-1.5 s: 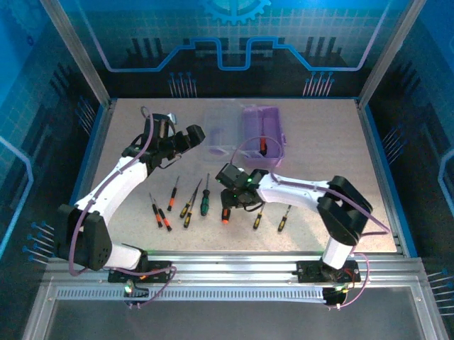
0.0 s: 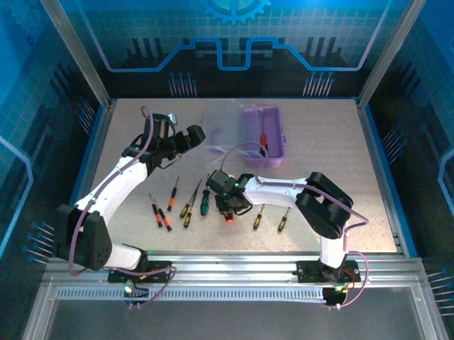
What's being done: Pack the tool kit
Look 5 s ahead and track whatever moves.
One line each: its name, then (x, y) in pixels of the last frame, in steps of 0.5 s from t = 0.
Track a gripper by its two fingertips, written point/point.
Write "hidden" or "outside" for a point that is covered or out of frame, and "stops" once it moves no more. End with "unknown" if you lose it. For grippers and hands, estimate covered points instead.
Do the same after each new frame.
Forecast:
large black and orange screwdriver: (226, 203) (227, 202) (228, 202) (228, 201) (245, 173) (261, 144) (266, 138) (268, 136) (270, 135) (272, 133) (273, 131)
robot's left gripper: (183, 146)/(202, 135) (183, 146)/(202, 135) (184, 147)/(202, 135) (184, 146)/(203, 135) (186, 146)/(204, 135) (193, 146)/(211, 135) (185, 155)/(202, 146) (186, 188)/(200, 176) (189, 187)/(203, 176) stops
robot's right gripper: (225, 207)/(231, 206) (224, 209)/(233, 206) (227, 208)/(233, 206) (229, 210)/(234, 208) (235, 194)/(241, 193) (254, 151)/(259, 151) (267, 137)/(273, 138) (266, 137)/(271, 137) (267, 139)/(273, 139) (266, 140)/(272, 140) (263, 141)/(273, 141)

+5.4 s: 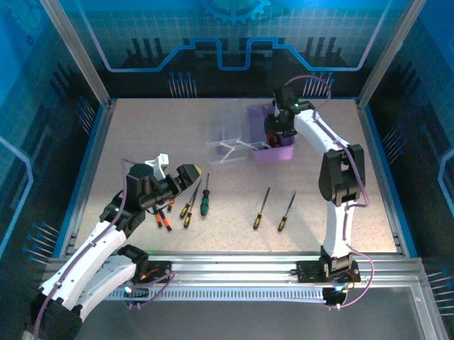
purple toolbox with clear lid: (250, 132) (248, 138) (245, 144) stops
large black and orange screwdriver: (274, 130) (275, 140) (275, 150) stops
green-handled screwdriver: (206, 195) (205, 193) (204, 191) (204, 191) (204, 192) (205, 195) (206, 192) (222, 167) (253, 141) (270, 140) (270, 142)
large red and black screwdriver: (269, 132) (267, 141) (265, 149) stops
robot's left gripper: (186, 181)/(200, 171) (184, 183)/(198, 172) (174, 187)/(190, 174) (160, 201)/(175, 186) (159, 204)/(174, 188) (159, 204)/(174, 188) (159, 204)/(174, 188) (162, 201)/(177, 186) (183, 193)/(198, 180) stops
robot's right gripper: (268, 129)/(279, 130) (265, 137)/(274, 138) (245, 140)/(256, 137) (204, 199)/(212, 187) (201, 202)/(207, 191) (203, 201)/(206, 196) (210, 201)/(213, 196) (216, 177)/(220, 173) (263, 136)/(268, 136) (270, 145)/(275, 145) (269, 148)/(274, 149)

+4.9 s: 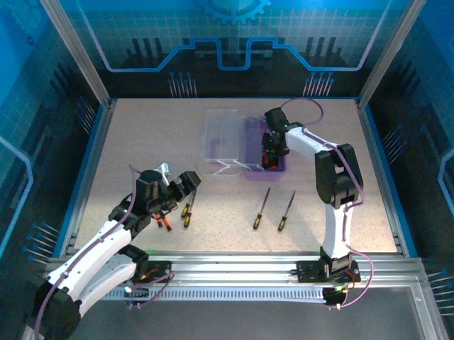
yellow and black needle file: (191, 209) (191, 209) (191, 209) (191, 209) (191, 209) (191, 209) (191, 209) (191, 209) hidden hidden (206, 180)
robot's left gripper: (185, 191)/(200, 178) (180, 191)/(195, 178) (180, 191)/(194, 178) (180, 192)/(195, 178) (181, 190)/(197, 178) (180, 200)/(197, 195) (185, 212)/(195, 212) (182, 221)/(189, 221) (185, 221)/(190, 221) (192, 215)/(194, 215) (202, 198)/(204, 199)
robot's right gripper: (269, 148)/(274, 148) (265, 146)/(275, 147) (271, 133)/(273, 134) (271, 157)/(272, 157) (271, 145)/(275, 145) (275, 153)/(283, 155) (273, 156)/(282, 158) (272, 156)/(281, 157) (272, 155)/(281, 157) (272, 154)/(281, 156) (240, 156)/(249, 157)

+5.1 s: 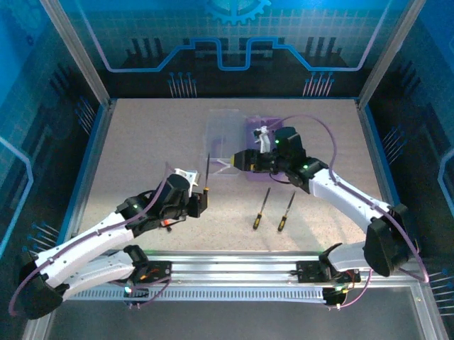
yellow and black needle file: (206, 180) (212, 180) (214, 180) (225, 170) (242, 148) (250, 132) (242, 138) (237, 138) (236, 139) stops
robot's left gripper: (204, 199)/(206, 199) (210, 199)/(212, 200) (211, 199)/(213, 200) (201, 197)/(218, 201) (168, 201)/(194, 199) (166, 203)/(192, 201) (167, 203)/(194, 201) (169, 204)/(195, 202) (170, 206)/(192, 203) (178, 206)/(192, 204) (178, 206)/(187, 204)
robot's right gripper: (232, 160)/(240, 161) (215, 166)/(222, 167) (212, 168)/(215, 169) (217, 167)/(217, 167) (254, 118)/(254, 118) (252, 122)/(253, 123) (243, 126)/(243, 127) (240, 130)/(243, 131) (249, 123)/(254, 126) (261, 151)/(267, 153) (259, 156)/(265, 159)

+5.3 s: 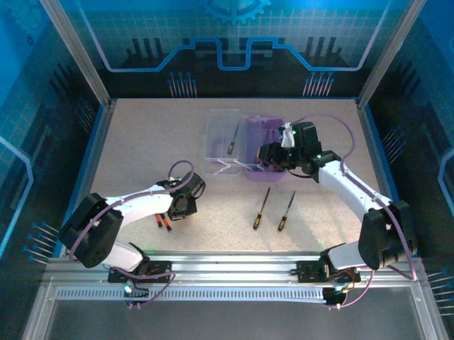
yellow and black needle file: (182, 197) hidden hidden (204, 186) (211, 187) (212, 188) (211, 187) (231, 162) (248, 137) (249, 138) (245, 140)
robot's left gripper: (180, 210)/(186, 209) (183, 210)/(186, 209) (191, 205)/(194, 205) (203, 201)/(205, 201) (207, 203)/(209, 203) (208, 203)/(211, 203) (206, 201)/(213, 202) (195, 198)/(213, 199) (193, 203)/(212, 204) stops
robot's right gripper: (258, 154)/(264, 156) (258, 154)/(264, 157) (255, 156)/(261, 158) (225, 160)/(234, 161) (215, 167)/(224, 169) (212, 170)/(215, 171) (211, 168)/(211, 168) (232, 145)/(233, 145) (258, 109)/(259, 109) (253, 120)/(253, 121) (249, 120)/(250, 121)

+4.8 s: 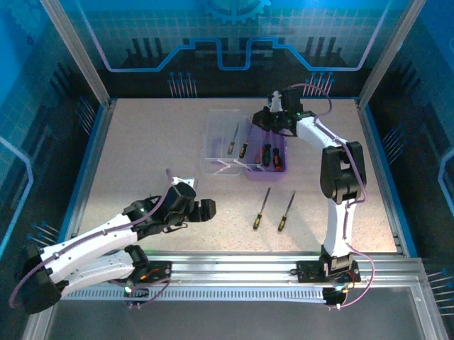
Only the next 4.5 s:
yellow and black needle file: (247, 140) (242, 140) (238, 141) stops
yellow and black needle file: (262, 209) (262, 209) (262, 209) (262, 209) (262, 209) (262, 209) (262, 209) hidden (246, 203) (236, 198)
robot's left gripper: (193, 207)/(212, 207) (195, 207)/(215, 207) (197, 207)/(217, 207) (201, 209)/(220, 209) (235, 211)/(253, 215) (253, 215)/(267, 220) (250, 219)/(259, 223) (251, 220)/(254, 221) (240, 217)/(243, 218) (229, 214)/(232, 215)
robot's right gripper: (251, 122)/(252, 122) (247, 122)/(248, 123) (243, 124)/(246, 126) (250, 122)/(254, 125) (273, 161)/(285, 166) (283, 168)/(294, 172) (285, 171)/(296, 176) (285, 170)/(295, 175) (279, 164)/(288, 169) (248, 177)/(256, 179)

